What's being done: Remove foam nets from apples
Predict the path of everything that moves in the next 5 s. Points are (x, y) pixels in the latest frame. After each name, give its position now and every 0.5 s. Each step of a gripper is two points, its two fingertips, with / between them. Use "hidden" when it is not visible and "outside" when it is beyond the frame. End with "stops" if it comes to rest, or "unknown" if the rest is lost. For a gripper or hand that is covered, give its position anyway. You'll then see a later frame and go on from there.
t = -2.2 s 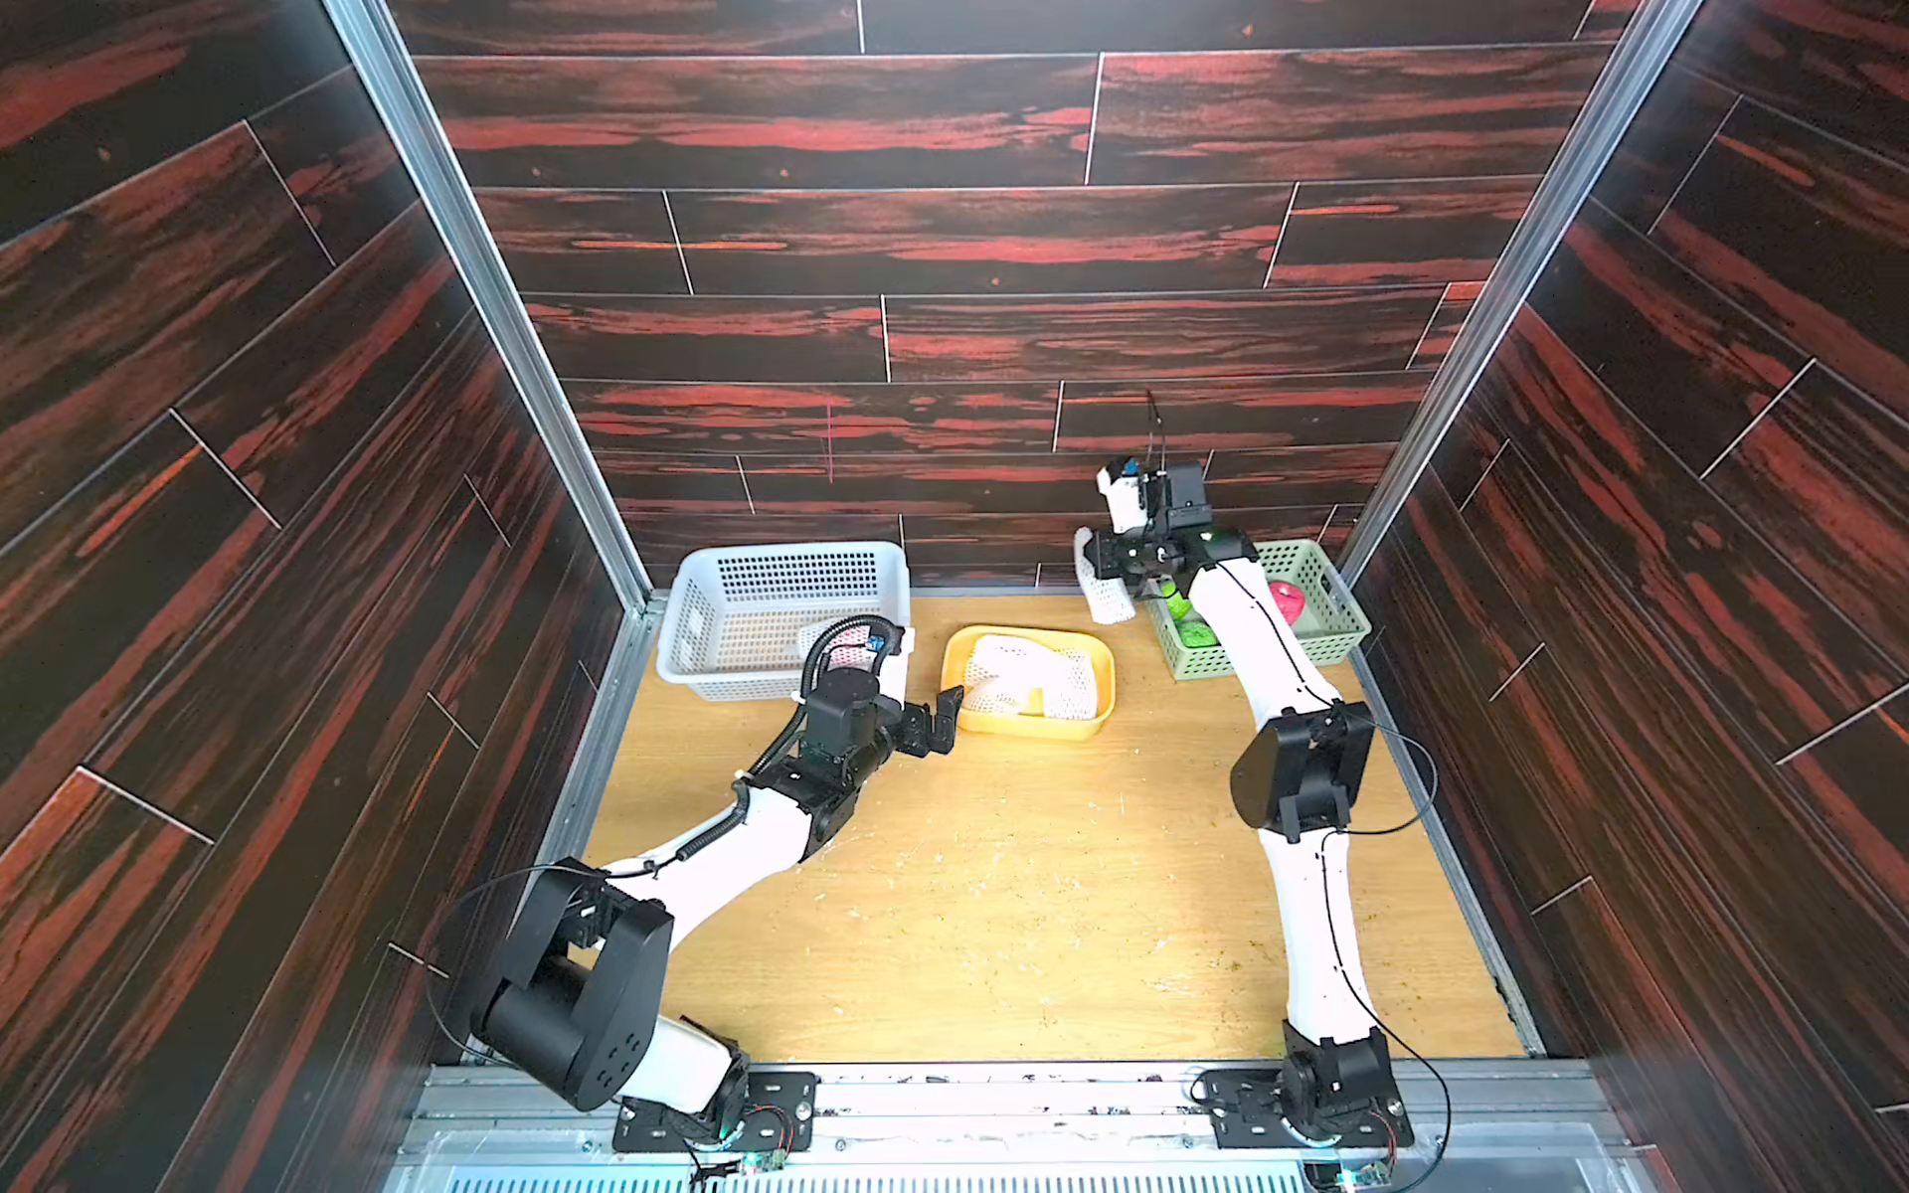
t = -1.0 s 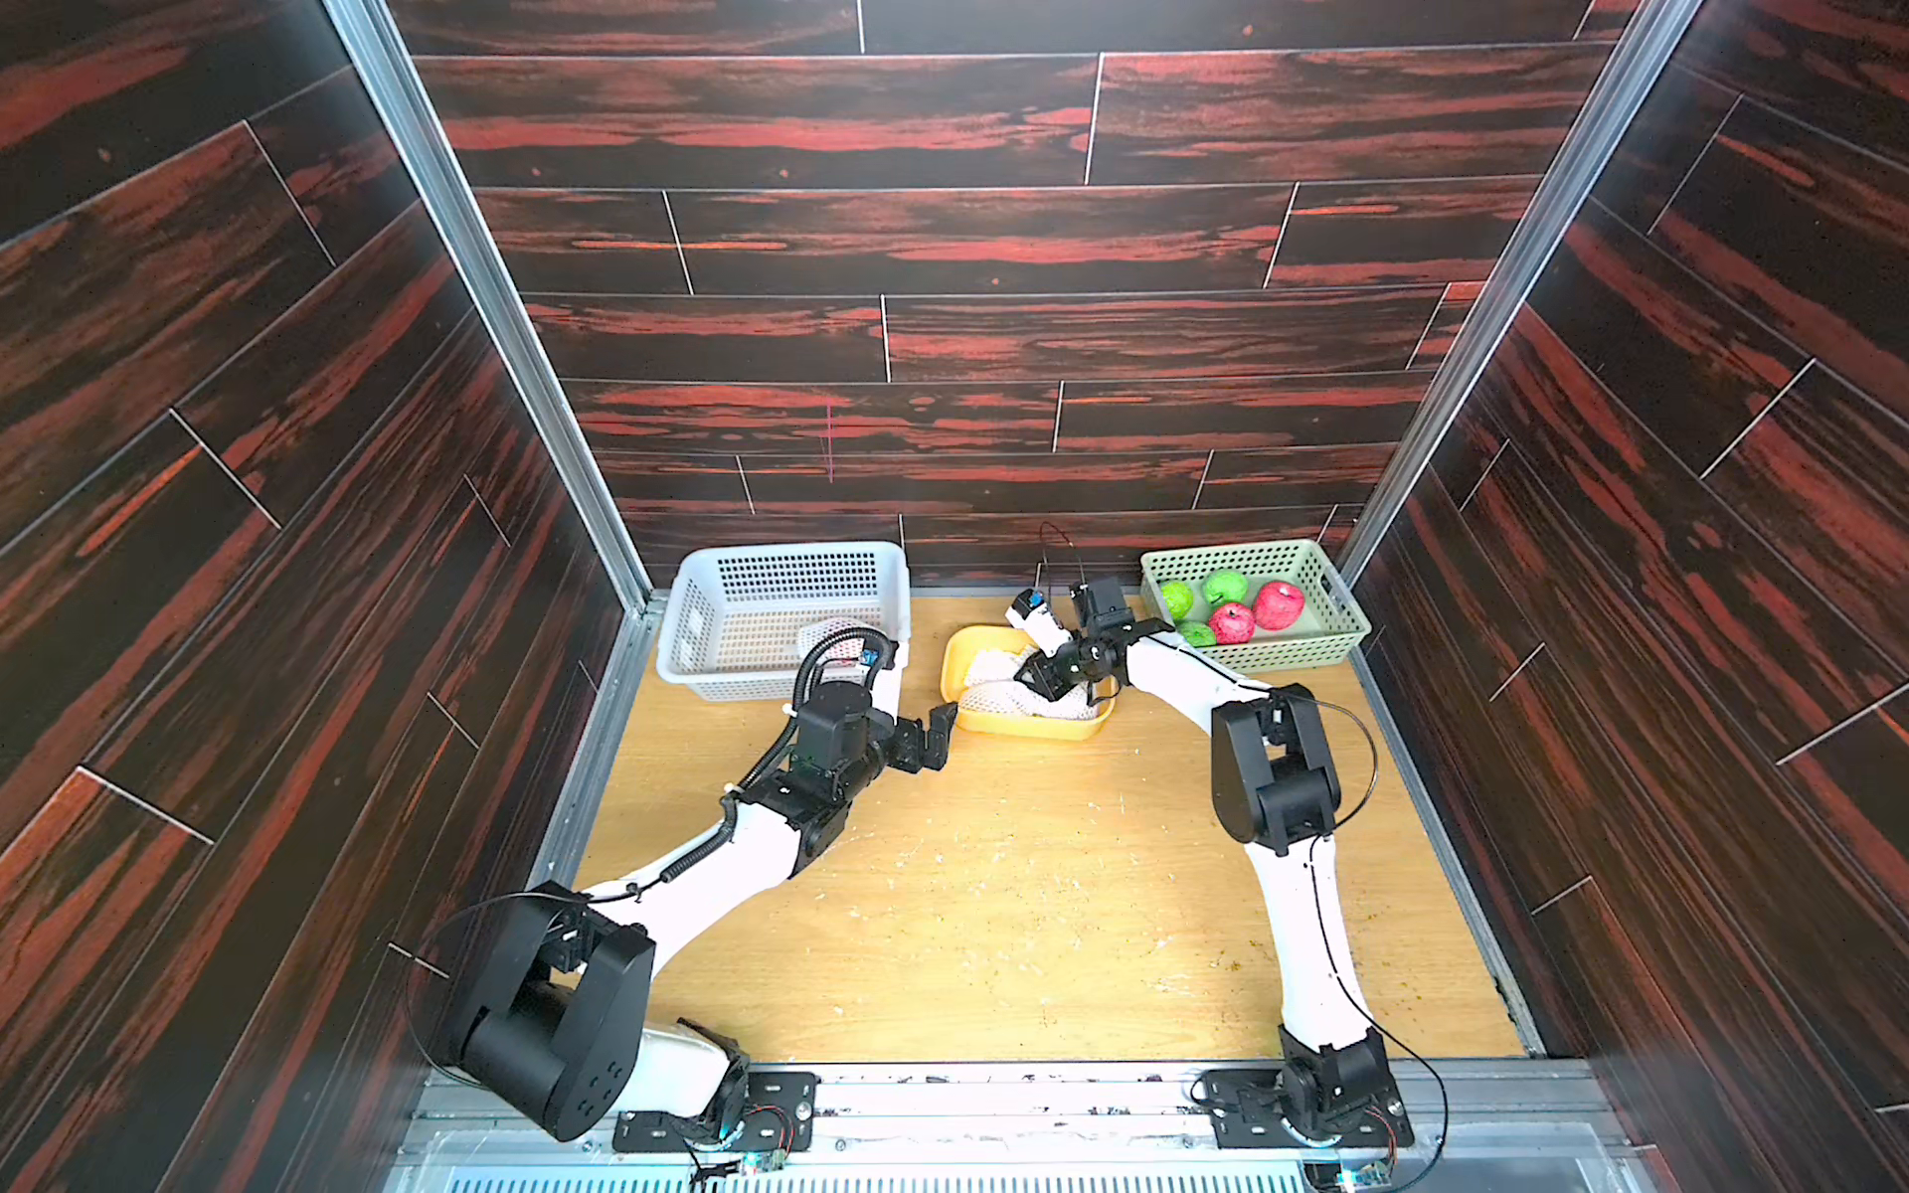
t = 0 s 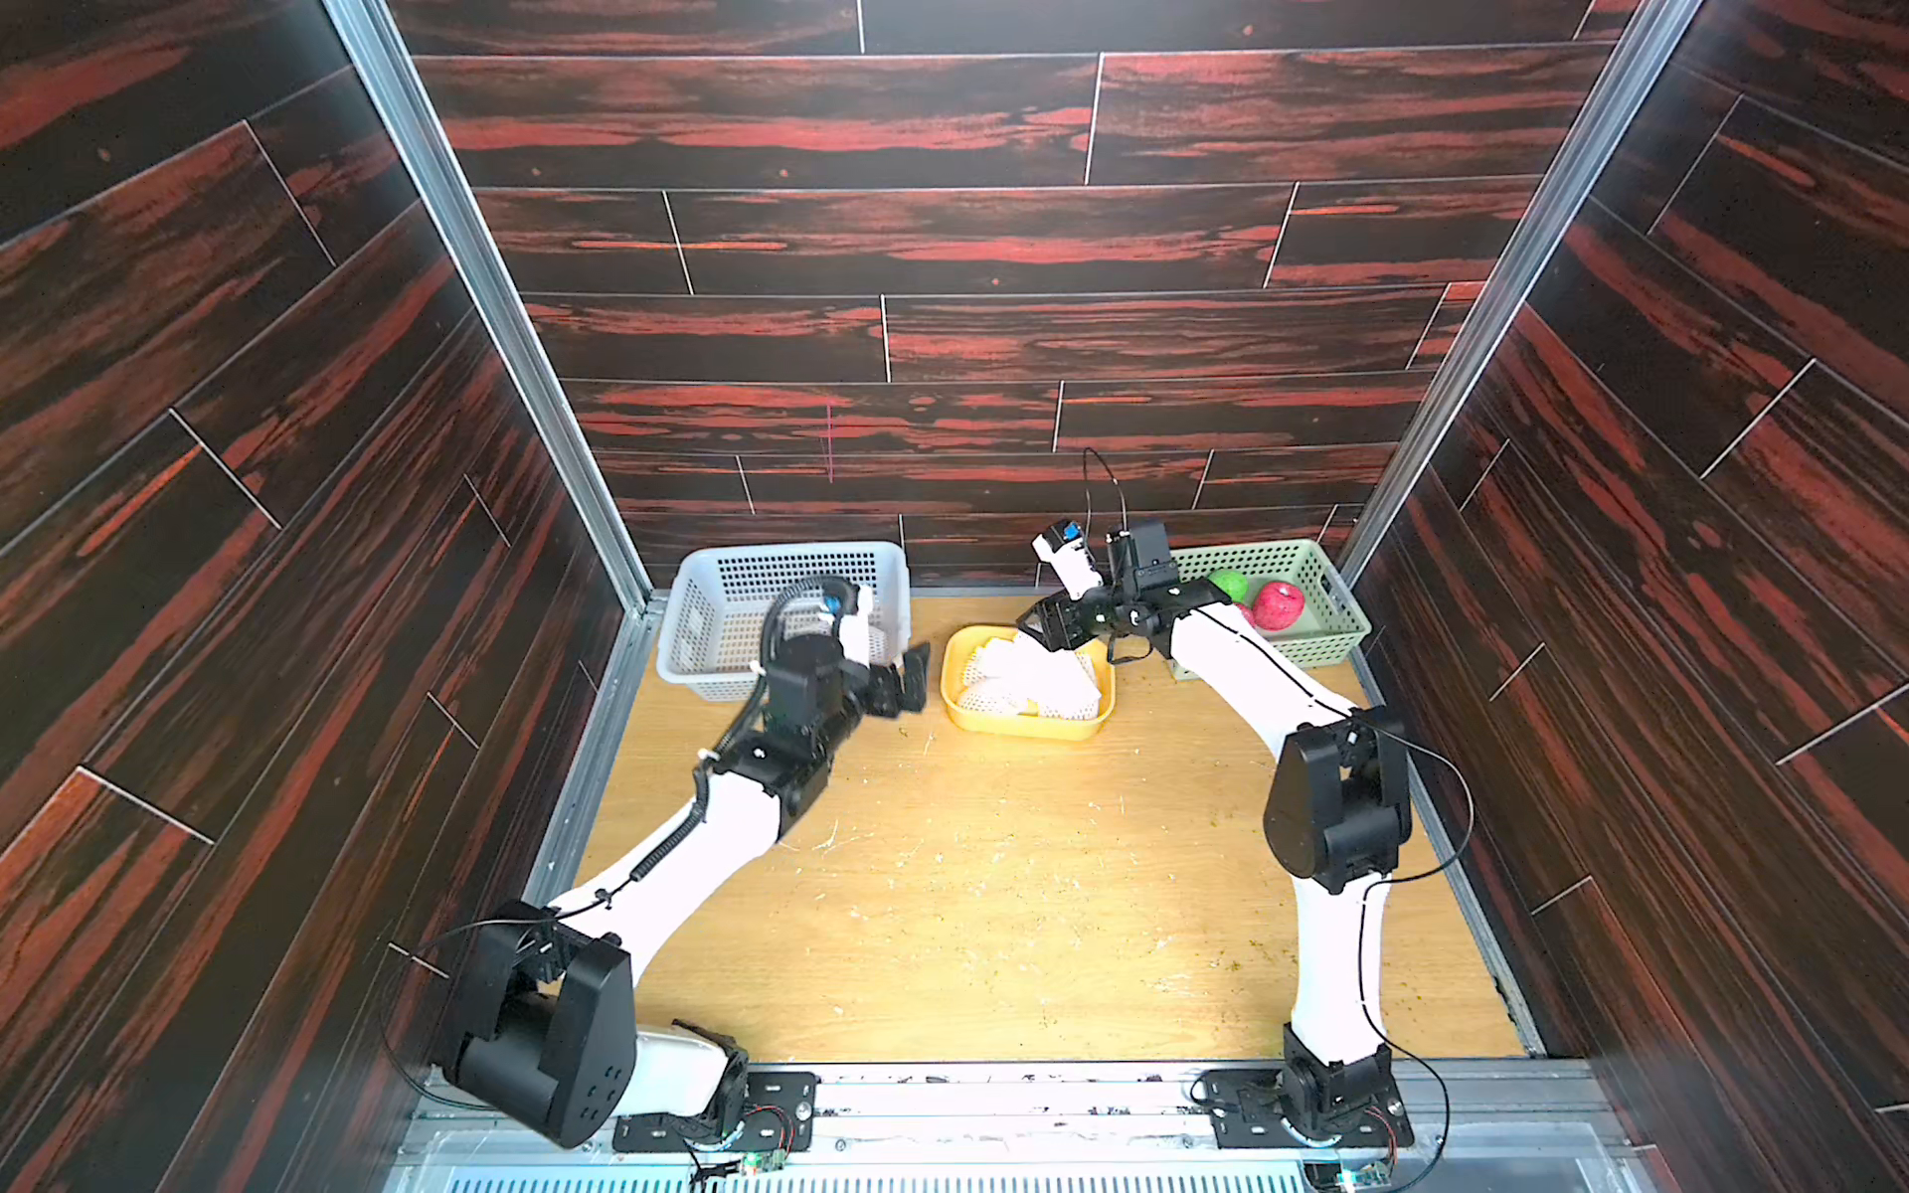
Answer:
white foam net: (847, 641) (847, 641) (847, 641) (847, 641) (851, 641) (857, 641) (857, 641) (854, 626) (896, 683) (977, 812) (993, 842)
red apple: hidden hidden hidden hidden hidden (856, 644) (854, 644) (850, 629) (891, 685) (974, 813) (991, 842)
robot's left gripper: (853, 639)/(926, 648) (797, 604)/(865, 598) (825, 617)/(883, 633) (819, 619)/(870, 647) (825, 616)/(870, 647) (833, 631)/(868, 655) (838, 637)/(864, 656) (828, 600)/(857, 620) (938, 689)/(971, 717) (966, 805)/(1004, 842) (958, 791)/(1007, 831)
robot's right gripper: (1021, 623)/(1053, 606) (1157, 594)/(1202, 602) (1142, 598)/(1185, 608) (1127, 609)/(1167, 620) (1101, 609)/(1138, 622) (1106, 563)/(1144, 575) (1129, 525)/(1168, 534) (1125, 556)/(1160, 566) (1063, 708)/(1092, 705) (1058, 767)/(1085, 753) (1052, 775)/(1080, 760)

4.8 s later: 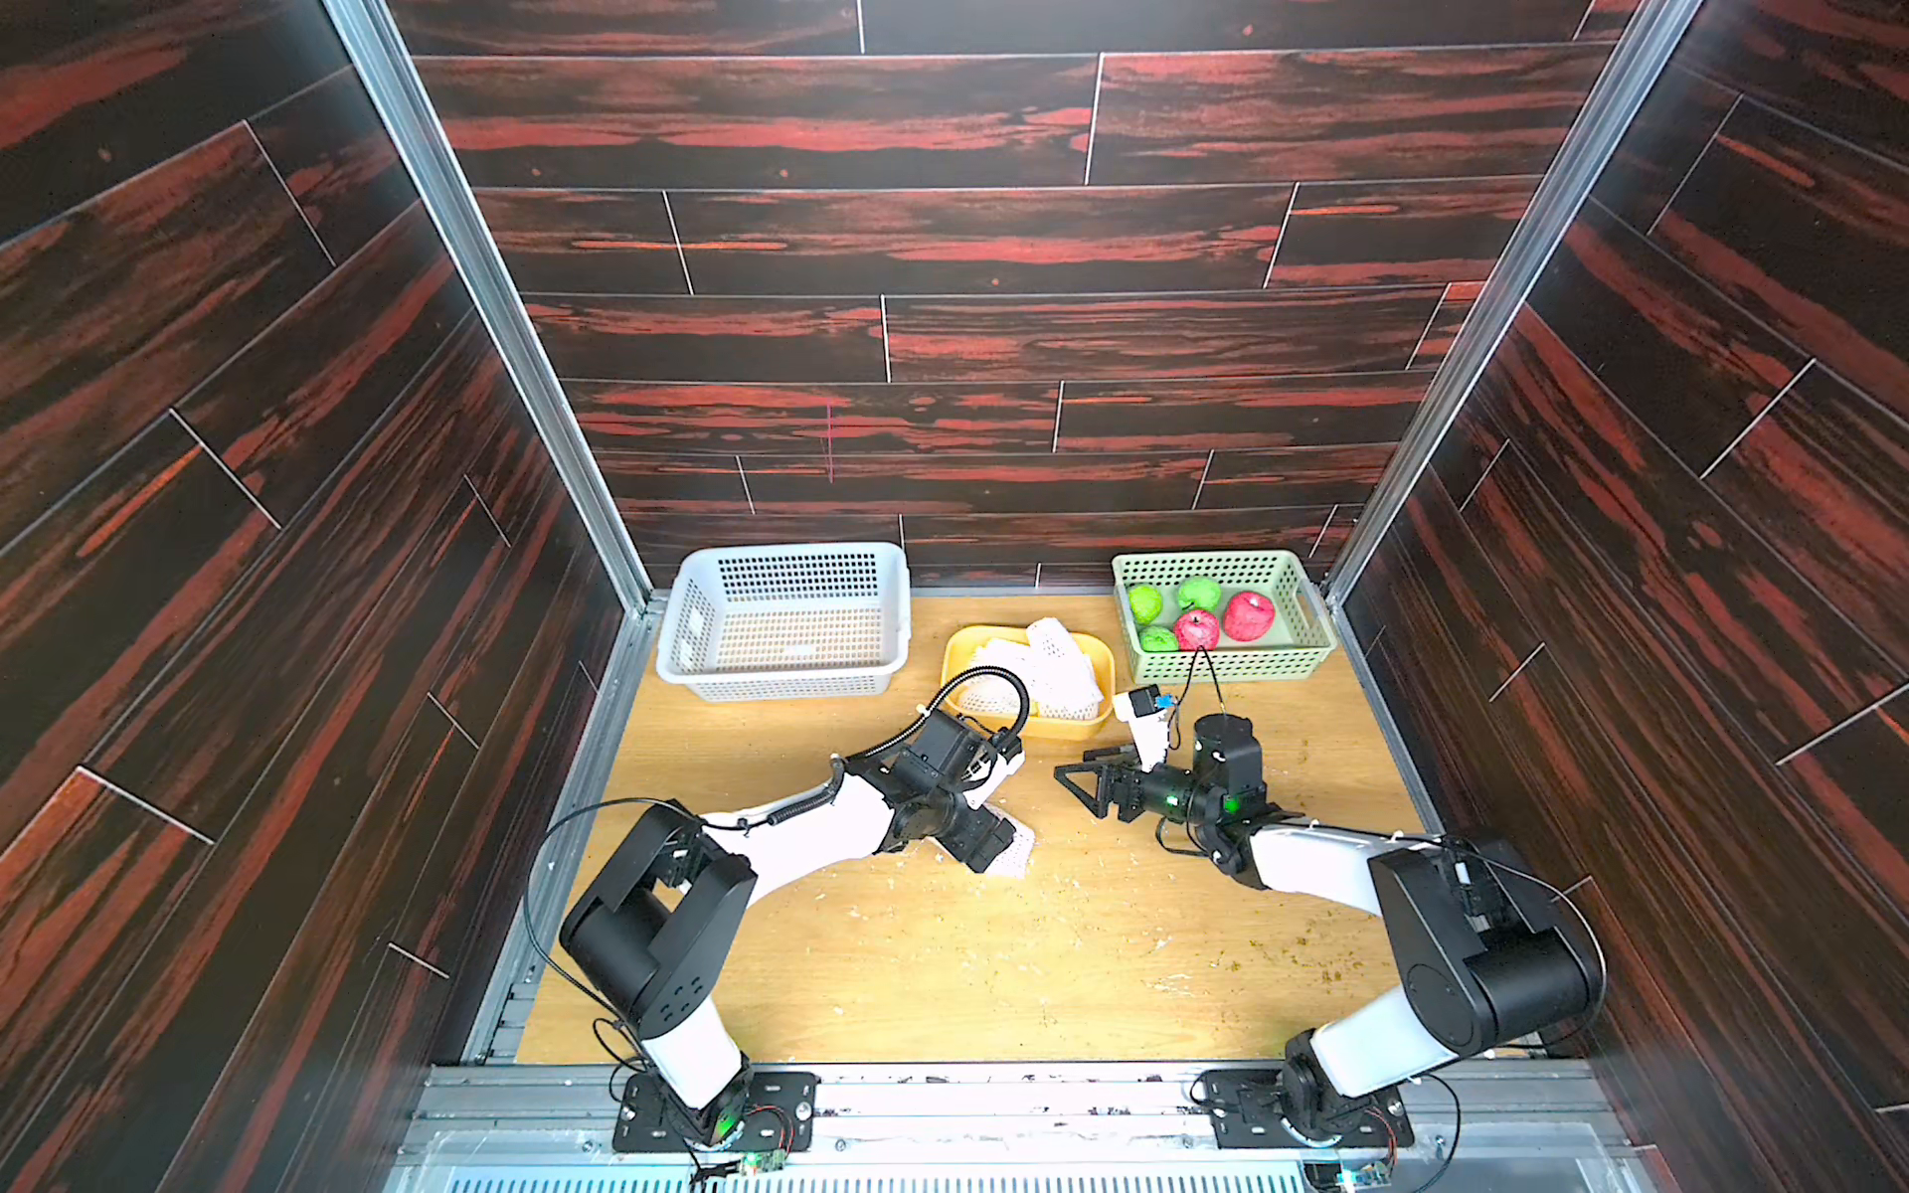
white foam net: (996, 841) (986, 843) (976, 844) (975, 844) (975, 844) (973, 842) (983, 812) (992, 782) (999, 764) (1005, 747) (1022, 609)
red apple: (993, 841) (988, 843) (982, 844) (981, 844) (981, 844) (979, 842) (988, 819) (998, 796) (1009, 796) (1019, 799) (1027, 793)
robot's left gripper: (963, 800)/(1009, 844) (862, 733)/(923, 744) (808, 785)/(872, 777) (796, 792)/(861, 781) (790, 796)/(856, 785) (788, 802)/(855, 790) (789, 793)/(856, 782) (811, 763)/(877, 756) (819, 757)/(884, 752) (822, 756)/(887, 751) (840, 654)/(899, 653)
robot's right gripper: (1056, 772)/(1083, 758) (992, 781)/(1022, 747) (942, 813)/(967, 759) (920, 848)/(938, 789) (928, 852)/(940, 811) (922, 843)/(928, 824) (943, 786)/(943, 783) (969, 761)/(969, 760) (993, 741)/(995, 739) (993, 722)/(995, 721) (1023, 551)/(1024, 552)

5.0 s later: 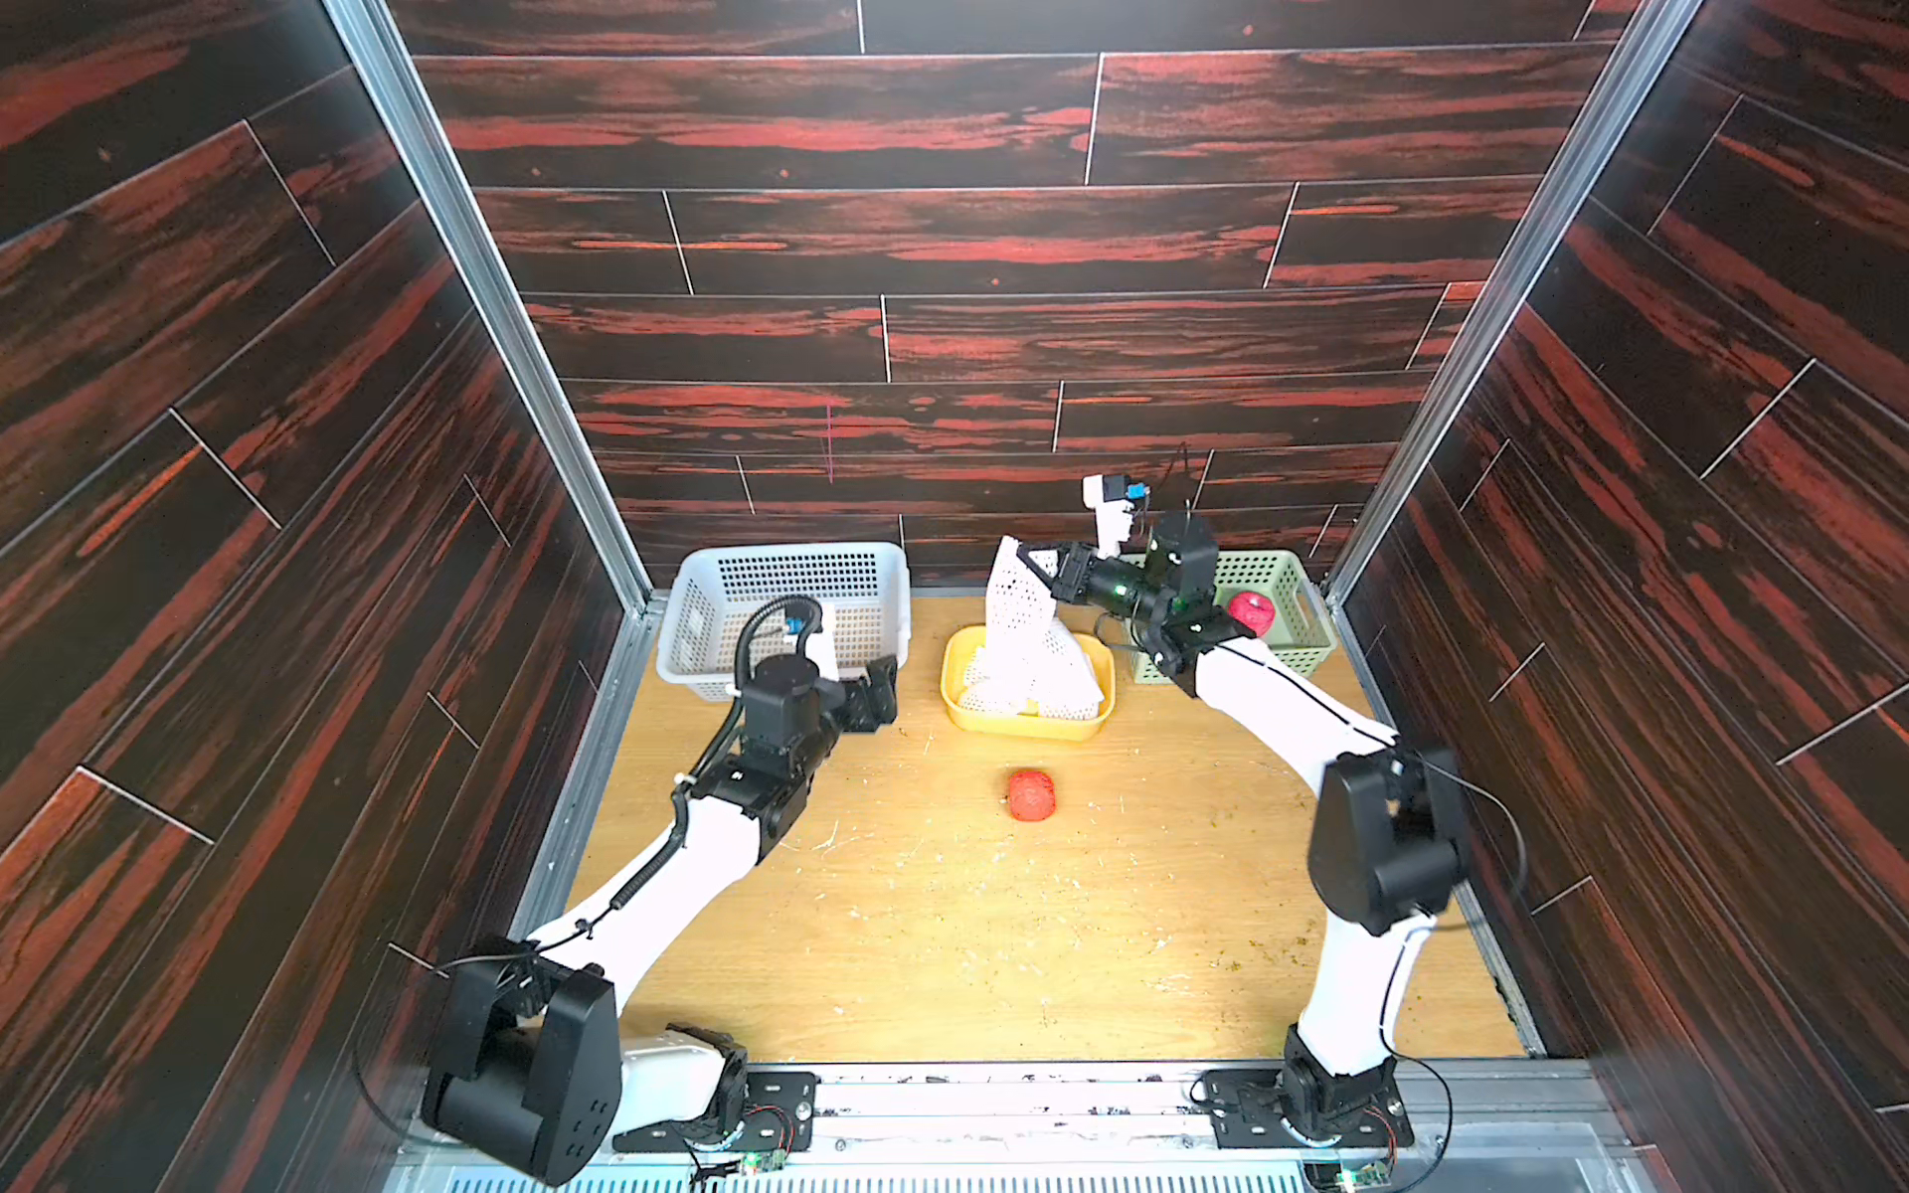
white foam net: (1020, 605) (1041, 646) (1041, 668) (1042, 677) (1044, 677) (1046, 677) (1047, 675) (1042, 667) stops
red apple: (1029, 793) (1003, 794) (988, 796) stops
robot's left gripper: (836, 666)/(896, 664) (951, 586)/(1002, 595) (991, 608)/(1033, 618) (1001, 639)/(1034, 650) (997, 650)/(1029, 661) (997, 652)/(1030, 664) (991, 655)/(1032, 669) (972, 585)/(1033, 605) (892, 708)/(961, 732) (891, 795)/(954, 819) (888, 800)/(951, 823)
robot's right gripper: (1021, 551)/(1022, 551) (1040, 605)/(1041, 606) (1046, 629)/(1049, 630) (1043, 643)/(1052, 646) (1046, 585)/(1068, 589) (1083, 597)/(1107, 596) (1092, 676)/(1114, 668) (1090, 693)/(1115, 683) (993, 777)/(1029, 747) (969, 800)/(1005, 770) (960, 798)/(983, 778)

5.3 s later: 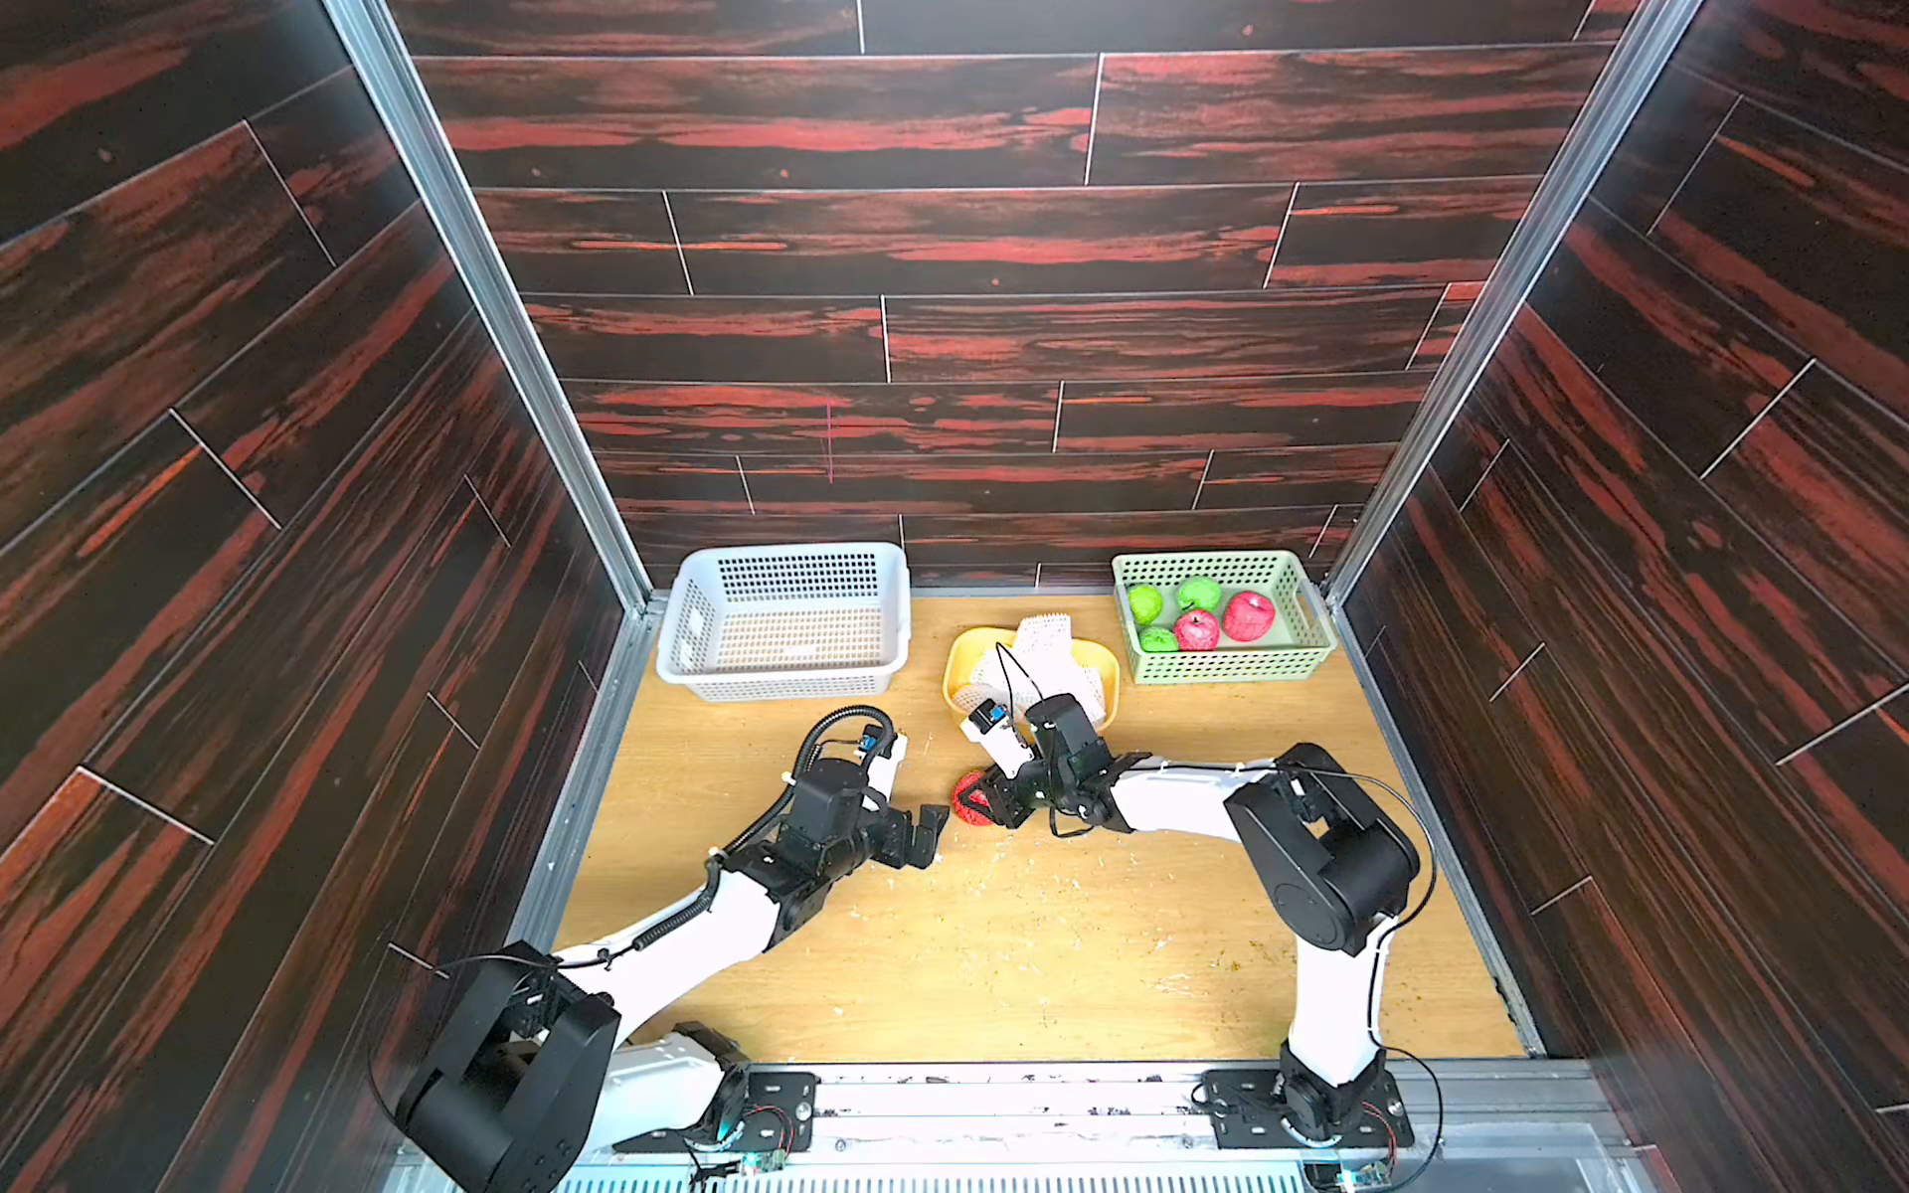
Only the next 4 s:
red apple: (978, 796) (1065, 629) (1253, 594) (1283, 626) (1271, 632) (1253, 641) (1265, 643) stops
robot's left gripper: (881, 791)/(947, 812) (894, 679)/(965, 699) (1007, 627)/(1071, 651) (1025, 645)/(1087, 671) (1014, 655)/(1077, 681) (827, 670)/(909, 672) (654, 799)/(733, 768) (676, 779)/(750, 758) (679, 761)/(751, 741)
robot's right gripper: (962, 798)/(978, 783) (1032, 639)/(1050, 632) (1227, 572)/(1252, 577) (1279, 606)/(1303, 614) (1262, 607)/(1309, 623) (1284, 621)/(1339, 637) (1210, 750)/(1288, 755) (1244, 736)/(1321, 745) (1238, 734)/(1309, 741)

